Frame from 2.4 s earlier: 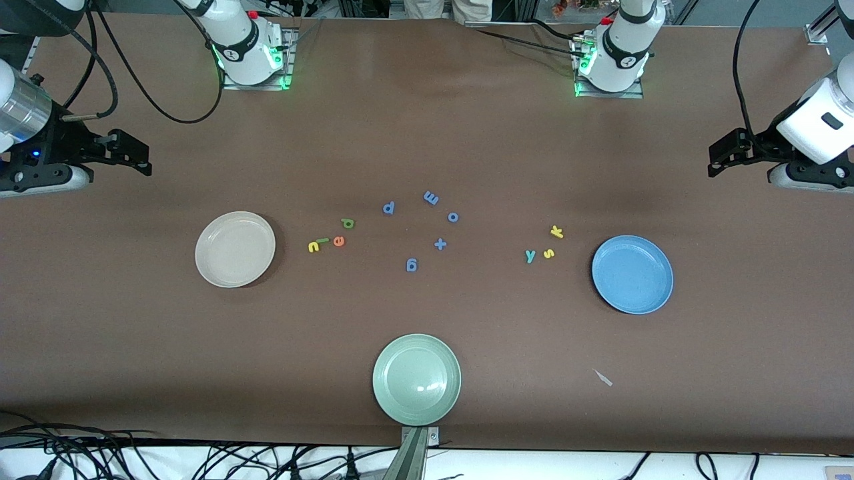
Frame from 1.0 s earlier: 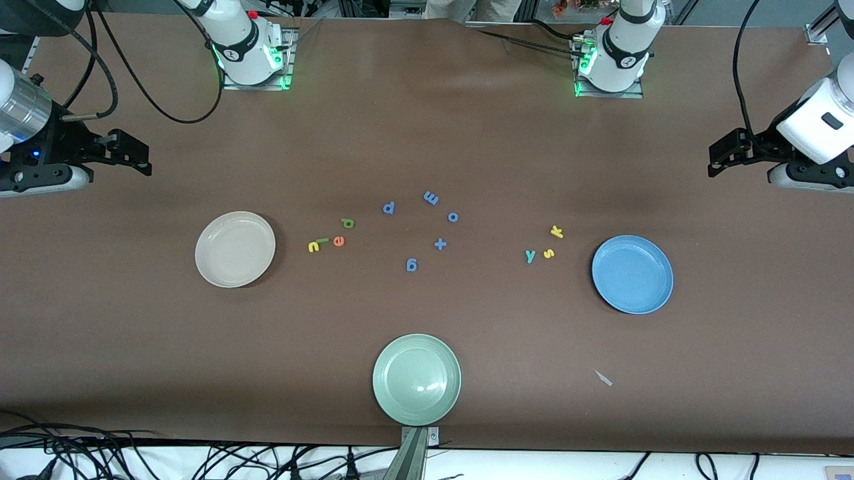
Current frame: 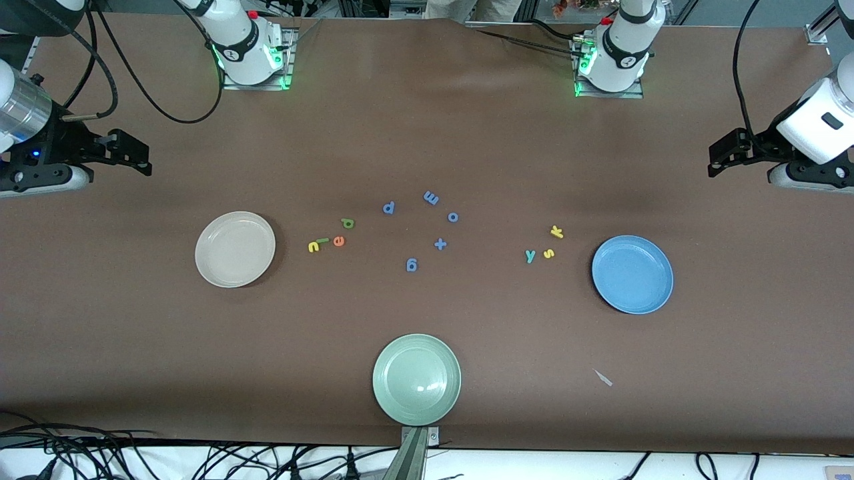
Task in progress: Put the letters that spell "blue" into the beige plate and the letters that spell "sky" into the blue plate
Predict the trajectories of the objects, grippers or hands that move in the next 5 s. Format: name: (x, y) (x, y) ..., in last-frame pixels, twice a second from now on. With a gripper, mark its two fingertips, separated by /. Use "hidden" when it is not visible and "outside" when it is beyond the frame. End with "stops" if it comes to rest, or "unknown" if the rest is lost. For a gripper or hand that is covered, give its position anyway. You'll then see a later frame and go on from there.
robot's left gripper: (711, 171)/(766, 177) (711, 171)/(766, 177) (711, 171)/(766, 177) (709, 167)/(763, 173) (670, 171)/(717, 186) (638, 207)/(669, 236) (610, 214)/(628, 250) (580, 225)/(589, 261) (555, 218)/(557, 252) (551, 215)/(555, 247) (553, 219)/(555, 243)
robot's right gripper: (96, 178)/(148, 171) (96, 178)/(148, 171) (95, 178)/(148, 172) (93, 184)/(146, 177) (76, 184)/(132, 178) (95, 171)/(149, 162) (184, 203)/(233, 196) (262, 231)/(302, 227) (287, 238)/(323, 234) (298, 243)/(332, 238) (296, 246)/(329, 241)

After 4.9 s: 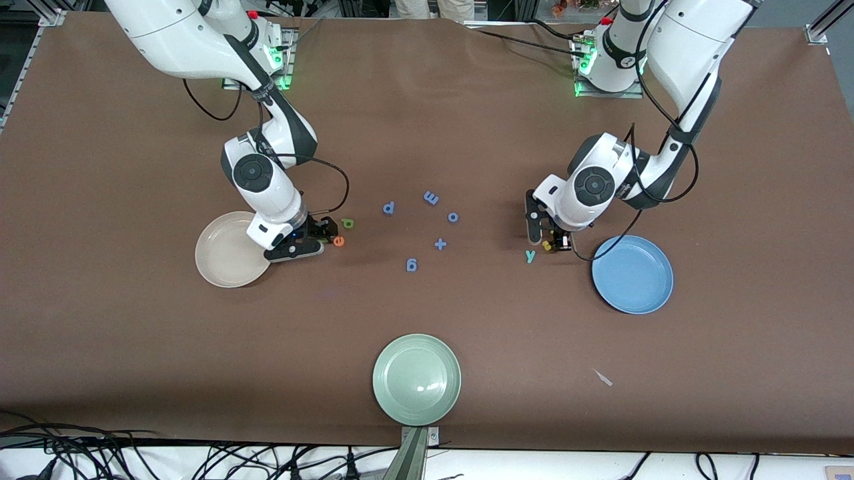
robot's left gripper: (553, 219)/(555, 242) (555, 226)/(556, 239) (558, 228)/(558, 236) (588, 232)/(589, 241) (627, 240)/(630, 254) (602, 230)/(623, 262) (564, 230)/(597, 249) (543, 239)/(579, 241) (528, 240)/(561, 235) (542, 244)/(562, 239) (547, 243)/(551, 241)
robot's right gripper: (296, 246)/(329, 240) (295, 253)/(328, 247) (293, 260)/(326, 254) (290, 254)/(322, 250) (291, 248)/(319, 244) (294, 248)/(318, 245) (301, 248)/(317, 246) (304, 249)/(316, 248) (302, 251)/(312, 250) (263, 248)/(273, 246) (236, 242)/(258, 237)

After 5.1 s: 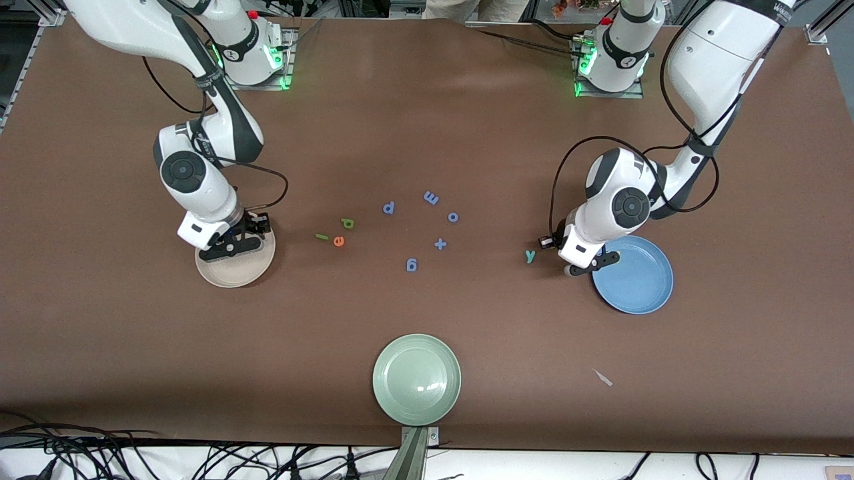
robot's left gripper: (547, 243)/(551, 242) (560, 237)/(564, 236) (615, 245)/(622, 245) (577, 238)/(610, 242) (522, 234)/(558, 239) (513, 248)/(542, 255) (516, 250)/(539, 256) (531, 250)/(540, 252) (561, 244)/(570, 246) (621, 250)/(639, 258) (592, 240)/(628, 256)
robot's right gripper: (237, 242)/(261, 237) (288, 230)/(313, 229) (308, 233)/(332, 233) (311, 232)/(335, 232) (311, 232)/(334, 230) (309, 236)/(328, 234) (312, 237)/(326, 235) (313, 237)/(326, 237) (315, 239)/(321, 239) (301, 245)/(304, 244) (245, 246)/(249, 245)

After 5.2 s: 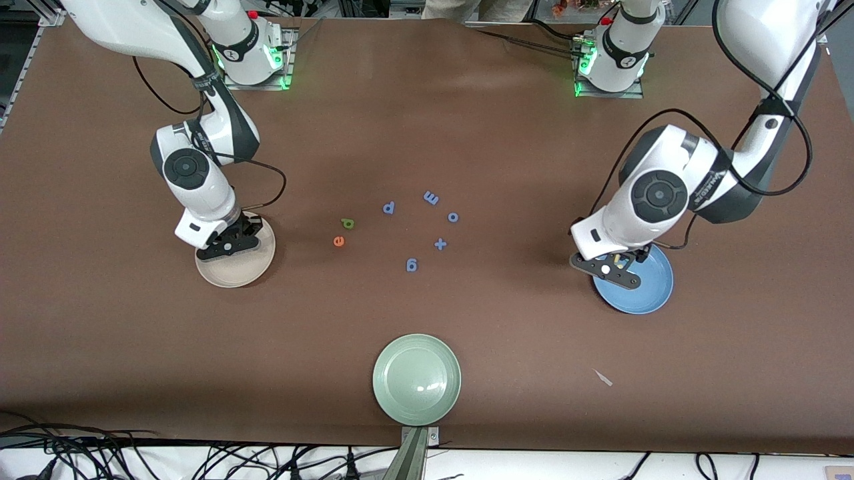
robot's left gripper: (582, 238)/(621, 254) (584, 230)/(629, 243) (622, 212)/(674, 221) (695, 193)/(749, 190) (681, 180)/(732, 177) (682, 176)/(732, 174) stops
robot's right gripper: (240, 243)/(245, 242) (247, 242)/(271, 237) (309, 240)/(332, 238) (332, 239)/(354, 239) (332, 240)/(354, 239) (330, 241)/(348, 240) (322, 247)/(332, 246) (258, 248)/(269, 245) (237, 237)/(248, 235) (236, 240)/(247, 238) (240, 245)/(251, 243)

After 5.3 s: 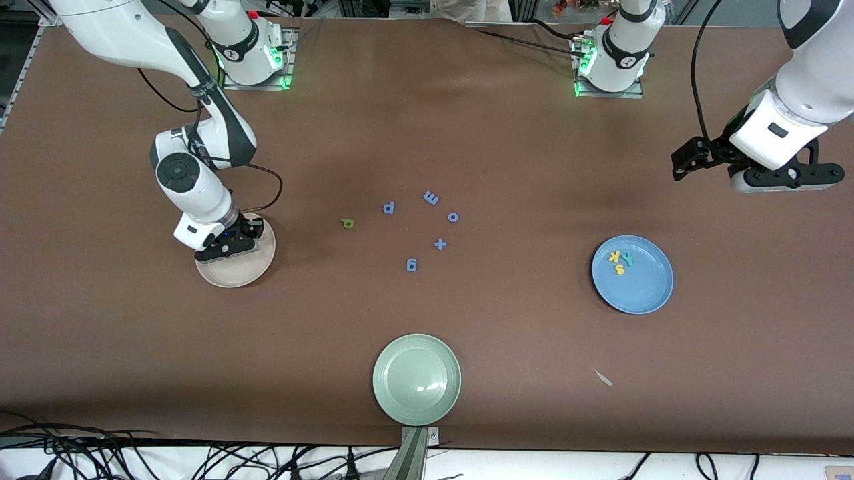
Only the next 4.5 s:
robot's right gripper: (240, 246)/(253, 243) (238, 245)/(265, 239) (280, 238)/(307, 236) (332, 228)/(358, 229) (335, 223)/(360, 225) (340, 220)/(358, 221) (340, 224)/(352, 224) (261, 242)/(275, 240) (237, 244)/(250, 241) (237, 244)/(250, 240)

